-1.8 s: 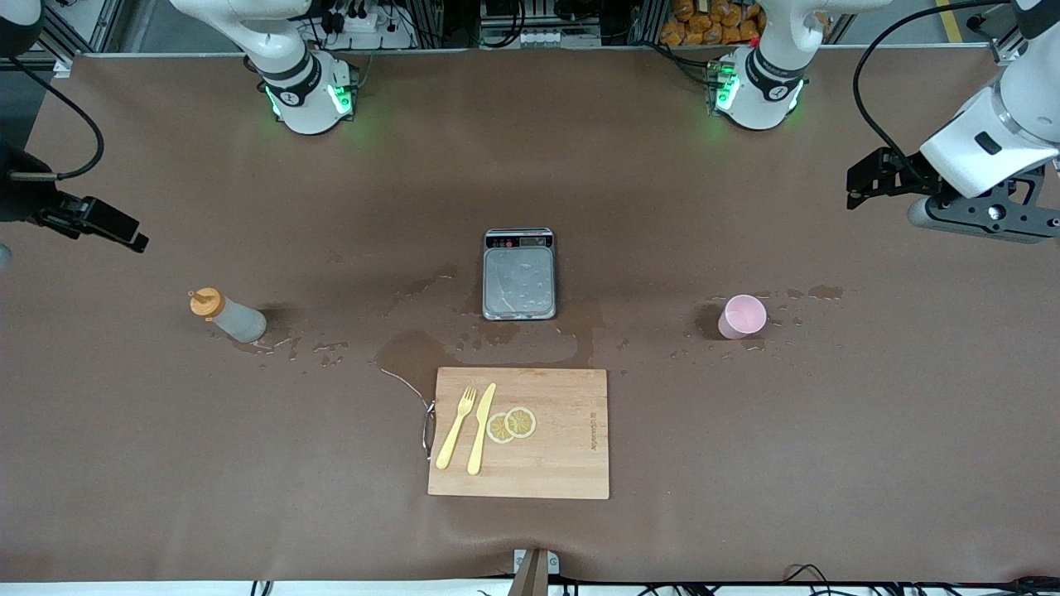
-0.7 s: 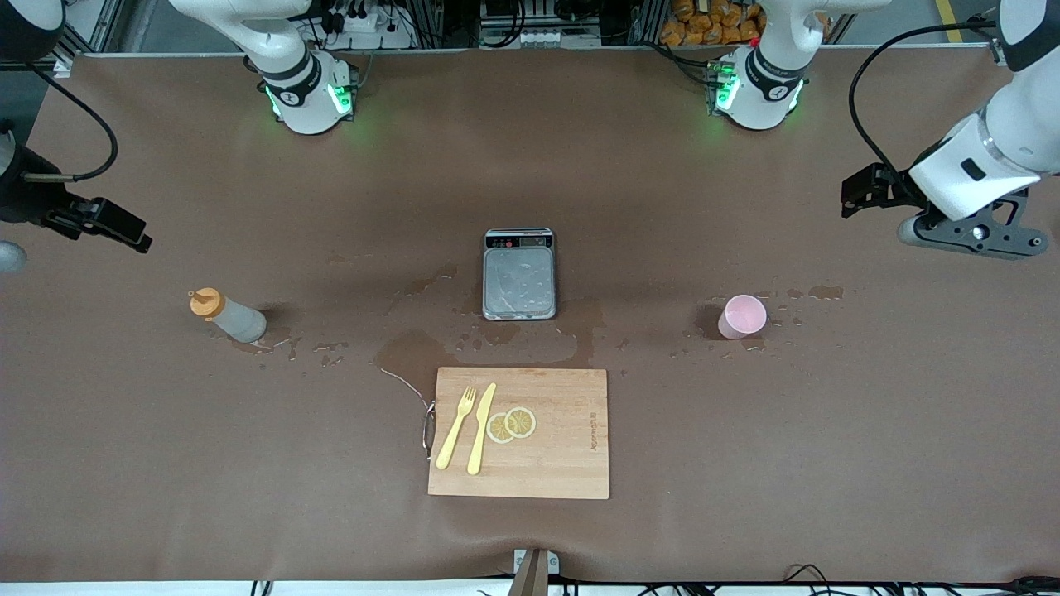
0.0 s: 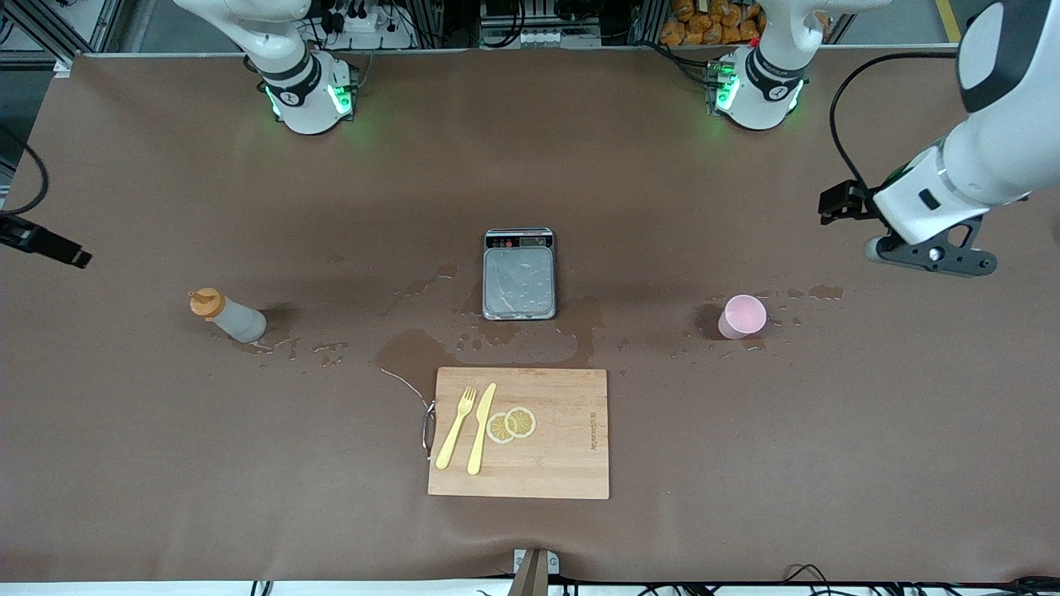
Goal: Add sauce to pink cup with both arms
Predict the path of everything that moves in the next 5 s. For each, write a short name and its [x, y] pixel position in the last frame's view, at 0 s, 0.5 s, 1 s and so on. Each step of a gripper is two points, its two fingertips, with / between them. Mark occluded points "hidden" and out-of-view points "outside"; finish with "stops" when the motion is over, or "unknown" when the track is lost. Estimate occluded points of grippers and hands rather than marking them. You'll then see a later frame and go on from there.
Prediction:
pink cup: [742, 316] [742, 316] [742, 316] [742, 316] [742, 316] [742, 316] [739, 318] [737, 321] [730, 332] [689, 320] [639, 309]
robot's left gripper: [826, 219]/[888, 230] [787, 268]/[841, 277] [763, 300]/[811, 306] [761, 313]/[807, 314] [747, 317]/[791, 318] [745, 318]/[782, 318] [750, 317]/[753, 317] [752, 322]/[753, 322] [746, 332]/[748, 331] [709, 325]/[711, 324] [661, 300]/[663, 299]
robot's right gripper: [27, 240]/[86, 261] outside/[38, 263] outside/[21, 275] [23, 230]/[29, 272] [78, 240]/[72, 284] [117, 260]/[104, 304] [141, 273]/[128, 317] [181, 289]/[172, 332] [199, 298]/[192, 341] [214, 299]/[210, 342] [227, 299]/[225, 342]

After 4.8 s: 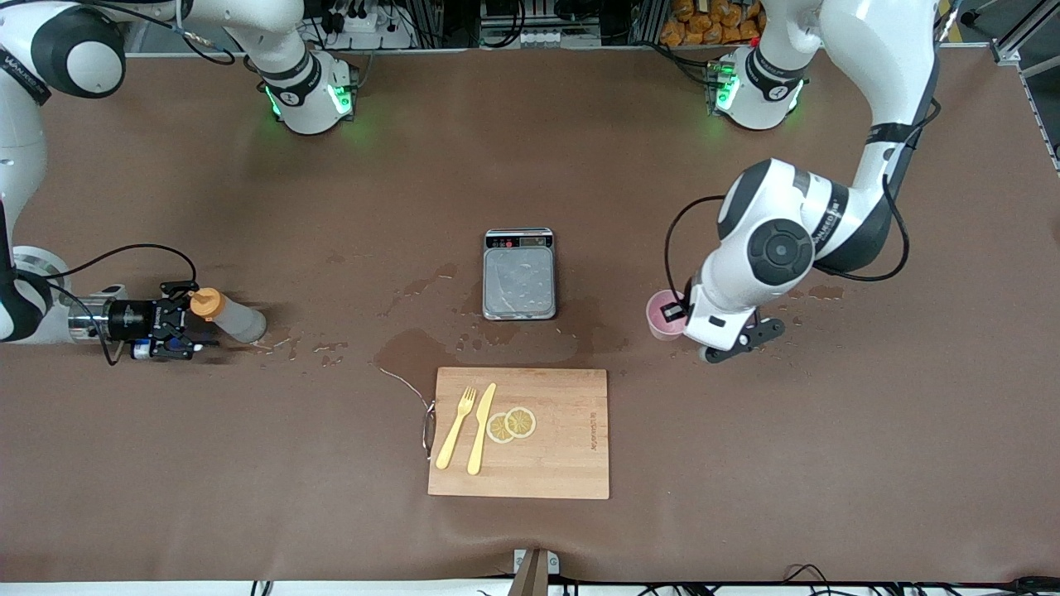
pink cup: [667, 315] [608, 303] [549, 291] [511, 284] stops
sauce bottle with orange cap: [230, 316] [230, 317] [230, 317] [231, 318] [232, 319] [227, 323] [219, 331] [215, 338] [220, 340] [249, 348] [278, 347]
robot's left gripper: [685, 311]/[686, 310] [632, 289]/[634, 288] [553, 271]/[554, 270] [521, 273]/[523, 272] [520, 272]/[521, 271] [512, 280]/[530, 265] [502, 282]/[535, 255] [503, 290]/[536, 262] [516, 291]/[550, 261] [558, 290]/[598, 262] [644, 287]/[694, 268]
robot's right gripper: [221, 299]/[218, 341] [233, 300]/[231, 342] [237, 303]/[236, 338] [240, 308]/[240, 332] [240, 308]/[240, 331] [236, 313]/[236, 334] [227, 320]/[228, 342] [222, 326]/[225, 348] [224, 327]/[228, 350] [252, 334]/[256, 357] [274, 331]/[277, 354]

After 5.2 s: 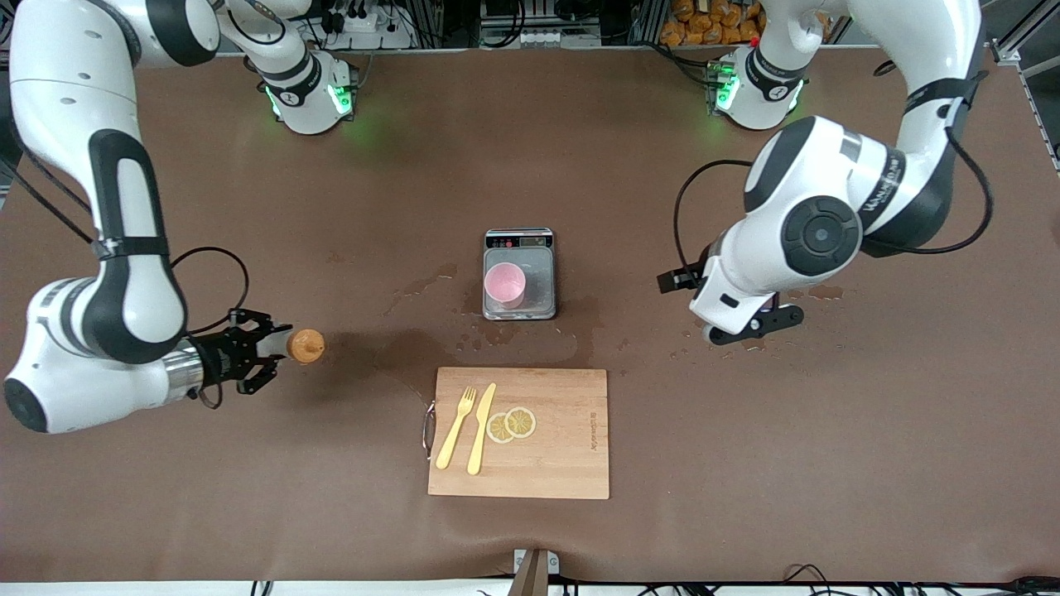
sauce bottle with orange cap: [296, 344] [340, 335] [388, 317] [421, 295] [436, 274] [441, 261] [441, 257] [431, 261] [394, 274] [330, 276] [254, 278]
robot's left gripper: [672, 283]/[725, 269] [737, 274]/[794, 275] [805, 250]/[866, 259] [834, 216]/[901, 224] [841, 201]/[910, 211] [850, 200]/[918, 214] stops
robot's right gripper: [289, 327]/[292, 350] [333, 315]/[333, 338] [373, 298]/[370, 319] [405, 271]/[401, 292] [412, 252]/[407, 271] [406, 240]/[401, 259] [406, 240]/[401, 257] [404, 241]/[399, 259] [371, 253]/[366, 272] [312, 255]/[311, 277] [245, 260]/[247, 283]

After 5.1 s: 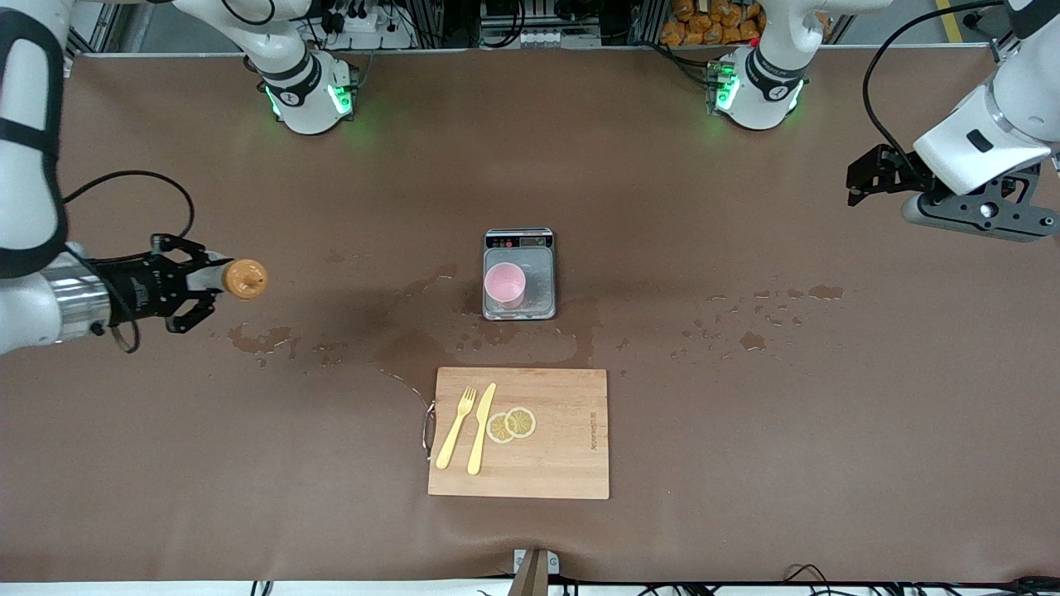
sauce bottle with orange cap: [234, 278] [190, 280] [176, 294] [194, 305] [203, 311] [206, 315] stops
robot's left gripper: [853, 201]/[923, 214] [854, 201]/[924, 214] [853, 201]/[923, 213] [854, 201]/[925, 213] [856, 201]/[927, 214] [859, 202]/[929, 214] [859, 202]/[929, 213] [859, 203]/[930, 215] [860, 205]/[931, 214] [860, 206]/[931, 214] [867, 223]/[939, 230]
robot's right gripper: [230, 261]/[233, 284] [193, 265]/[198, 287] [186, 284]/[190, 303] [204, 296]/[207, 314] [212, 300]/[213, 317] [216, 303]/[216, 327] [209, 297]/[208, 338] [170, 301]/[174, 344] [136, 294]/[153, 337] [131, 281]/[157, 323] [135, 272]/[179, 305]

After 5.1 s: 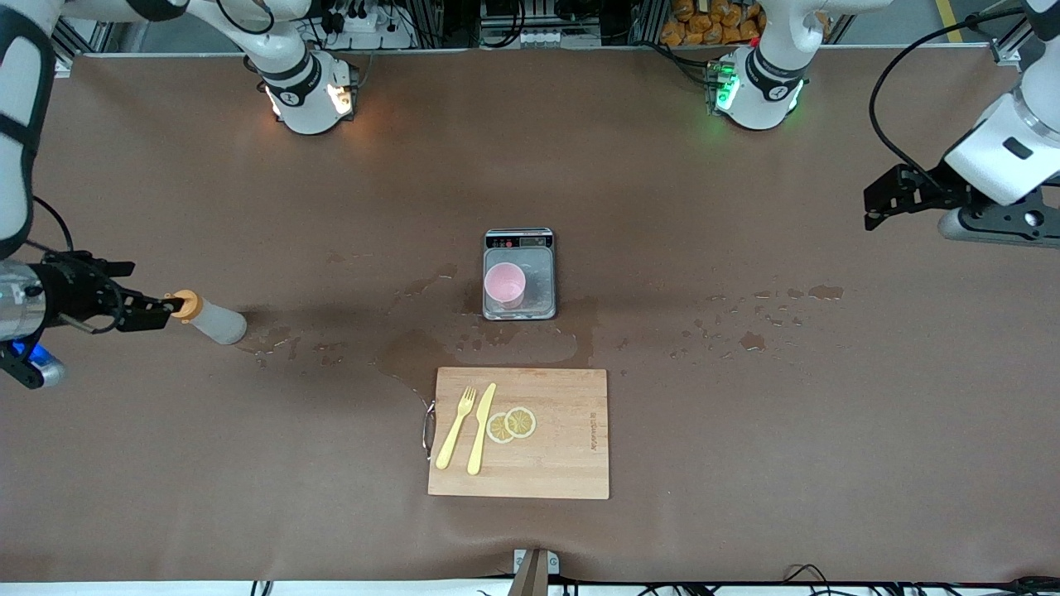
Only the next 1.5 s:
robot's right gripper: [135, 269]/[180, 302] [116, 229]/[169, 252] [32, 227]/[92, 242] [24, 235]/[90, 248]

